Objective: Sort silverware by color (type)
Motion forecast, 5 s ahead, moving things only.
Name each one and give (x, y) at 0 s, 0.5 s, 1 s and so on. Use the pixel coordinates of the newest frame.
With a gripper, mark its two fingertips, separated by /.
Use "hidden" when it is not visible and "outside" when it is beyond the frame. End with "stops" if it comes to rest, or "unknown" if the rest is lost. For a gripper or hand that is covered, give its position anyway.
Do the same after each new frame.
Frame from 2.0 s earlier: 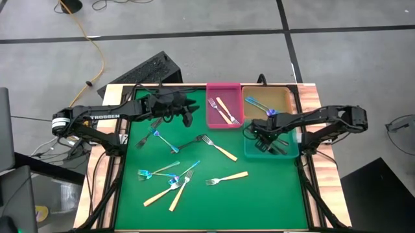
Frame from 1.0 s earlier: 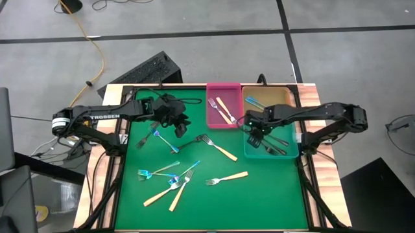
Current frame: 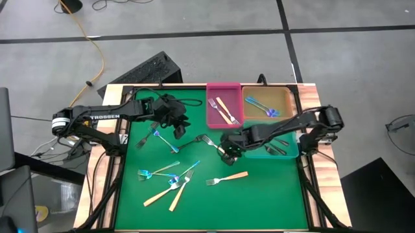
wooden-handled fork: (219, 148) (219, 148) (219, 148) (219, 148) (219, 148) (219, 148) (220, 141) (222, 128) (223, 116) (222, 107) (221, 105)
robot's right gripper: (226, 151)/(229, 146) (223, 156)/(226, 151) (226, 155)/(229, 151) (226, 157)/(229, 152) (229, 156)/(231, 153) (228, 156)/(229, 153) (226, 153)/(227, 151) (227, 148)/(228, 146) (230, 128)/(232, 126) (228, 109)/(230, 108) (228, 112)/(230, 110)

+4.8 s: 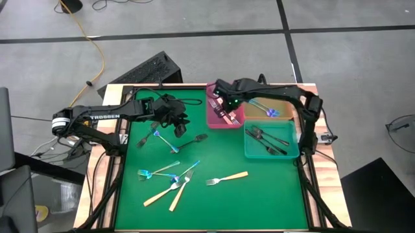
robot's right gripper: (228, 110)/(230, 108) (229, 113)/(231, 111) (225, 116)/(227, 115) (226, 116)/(229, 114) (229, 116)/(232, 114) (228, 114)/(230, 112) (223, 116)/(225, 114) (226, 118)/(229, 117) (228, 116)/(231, 114) (224, 116)/(227, 114) (225, 118)/(228, 116)

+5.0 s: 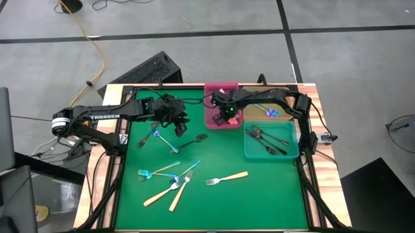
iridescent blue fork: (165, 141) (165, 141) (165, 141) (165, 141) (165, 141) (165, 141) (167, 140) (170, 139) (178, 129) (190, 115) (190, 101)
robot's left gripper: (187, 116)/(190, 120) (187, 116)/(190, 120) (187, 116)/(189, 121) (178, 130)/(179, 134) (171, 142)/(170, 147) (168, 141)/(166, 146) (168, 144)/(167, 145) (173, 141)/(173, 141) (183, 126)/(183, 126) (196, 111)/(196, 111) (197, 88)/(197, 88)
robot's right gripper: (225, 118)/(228, 116) (224, 119)/(229, 116) (221, 115)/(225, 111) (226, 106)/(229, 101) (229, 96)/(232, 91) (231, 94)/(234, 89) (230, 94)/(233, 88) (230, 97)/(233, 91) (229, 103)/(232, 97) (223, 107)/(225, 101) (220, 99)/(223, 92)

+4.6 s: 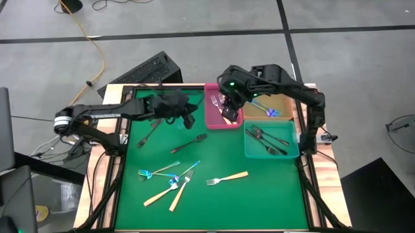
iridescent blue fork: (192, 112) (190, 98) (188, 84) (188, 78) (190, 79) (193, 79) (195, 80) (199, 84) (199, 89) (198, 87) (197, 84)
robot's left gripper: (197, 105)/(198, 106) (196, 85)/(196, 85) (185, 70)/(185, 70) (186, 71)/(186, 71) (190, 72)/(190, 72) (192, 73)/(192, 73) (193, 74)/(193, 74) (198, 81)/(199, 82) (199, 80)/(199, 80) (198, 78)/(198, 78) (194, 73)/(194, 73)
robot's right gripper: (222, 106)/(225, 100) (219, 99)/(222, 92) (210, 94)/(214, 87) (198, 95)/(201, 88) (193, 94)/(196, 88) (198, 93)/(200, 89) (200, 90)/(200, 89) (207, 96)/(207, 95) (206, 101)/(206, 101) (206, 99)/(207, 97) (204, 87)/(205, 83)

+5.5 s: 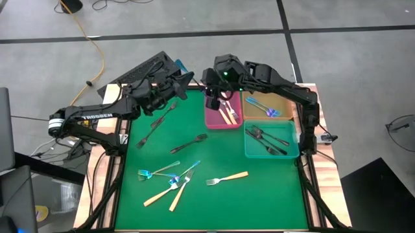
iridescent blue fork: (196, 82) (195, 80) (196, 80) (196, 81) (197, 81) (197, 82) (206, 76) (230, 63) (253, 59) (266, 64) (265, 86)
robot's left gripper: (193, 73)/(193, 73) (194, 74)/(194, 74) (193, 73)/(193, 73) (193, 74)/(193, 74) (195, 76)/(195, 76) (196, 77)/(196, 77) (197, 79)/(199, 80) (193, 80)/(195, 82) (173, 74)/(176, 76) stops
robot's right gripper: (200, 88)/(201, 82) (195, 91)/(198, 80) (197, 88)/(200, 78) (198, 87)/(201, 76) (199, 85)/(201, 80) (201, 84)/(201, 83) (207, 80)/(208, 79) (230, 69)/(231, 68) (265, 51)/(266, 50) (265, 69)/(266, 68) (265, 93)/(266, 92)

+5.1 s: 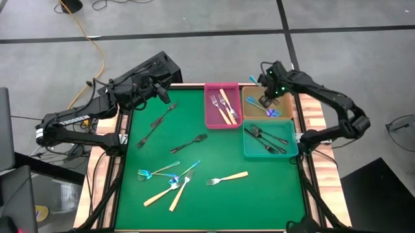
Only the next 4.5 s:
iridescent blue fork: (265, 91) (264, 99) (264, 103) stops
robot's right gripper: (265, 95)/(266, 94) (268, 104)/(268, 103) (271, 107)/(271, 106) (272, 106)/(273, 105) (269, 111)/(269, 110) (268, 112)/(269, 111) (268, 112)/(269, 111) (267, 111)/(269, 109) (267, 108)/(268, 106) (266, 102)/(268, 100)

